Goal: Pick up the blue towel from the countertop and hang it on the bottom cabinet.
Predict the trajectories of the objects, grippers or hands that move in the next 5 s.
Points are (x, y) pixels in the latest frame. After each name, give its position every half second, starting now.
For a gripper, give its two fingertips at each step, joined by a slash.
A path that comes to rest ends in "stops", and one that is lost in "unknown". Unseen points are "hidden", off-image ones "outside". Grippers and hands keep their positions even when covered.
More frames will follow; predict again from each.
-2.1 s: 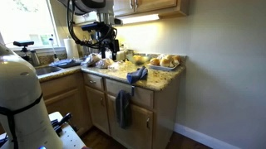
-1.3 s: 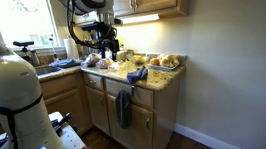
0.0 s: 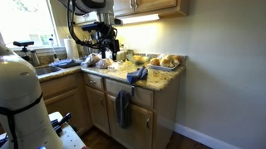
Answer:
gripper: (115, 60)/(105, 59) (120, 63)/(110, 62) (130, 65)/(121, 63) (138, 66)/(129, 65) (138, 66)/(128, 65) (137, 68)/(127, 67) (141, 71)/(132, 70) (144, 72)/(134, 71) stops

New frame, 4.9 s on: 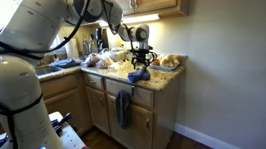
blue towel: (136, 76) (136, 76) (135, 76) (134, 75) (128, 72) (124, 78) (124, 79) (120, 85) (115, 92) (112, 97) (111, 100)
gripper: (145, 71)/(135, 70) (144, 73)/(137, 72) (141, 72)/(139, 72) (140, 69)/(139, 69) (131, 63)/(130, 63) (125, 68)/(124, 67) (125, 68)/(124, 68) (122, 72)/(121, 72) (117, 82)/(116, 81) (115, 88)/(114, 87) (115, 88)/(114, 87)

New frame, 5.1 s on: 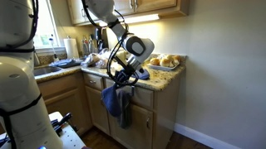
blue towel: (111, 101) (116, 106) (120, 107) (122, 108) (124, 108) (124, 109) (123, 108) (122, 108) stops
gripper: (115, 89)/(114, 88) (119, 94)/(118, 93) (123, 96)/(122, 95) (126, 96)/(125, 95) (127, 97)/(126, 96) (127, 97)/(126, 96) (127, 97)/(126, 96) (125, 97)/(124, 96) stops

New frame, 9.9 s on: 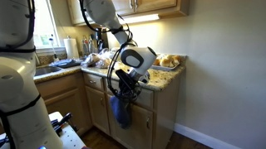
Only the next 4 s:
blue towel: (120, 109) (121, 109) (121, 109) (122, 109) (123, 111) (124, 112) (125, 114) (133, 113) (133, 114)
gripper: (121, 96)/(120, 95) (122, 95)/(121, 94) (122, 97)/(121, 96) (123, 99)/(122, 98) (125, 100)/(124, 99) (126, 103)/(125, 101) (126, 106)/(125, 104) (128, 107)/(124, 102) (130, 108)/(124, 97)

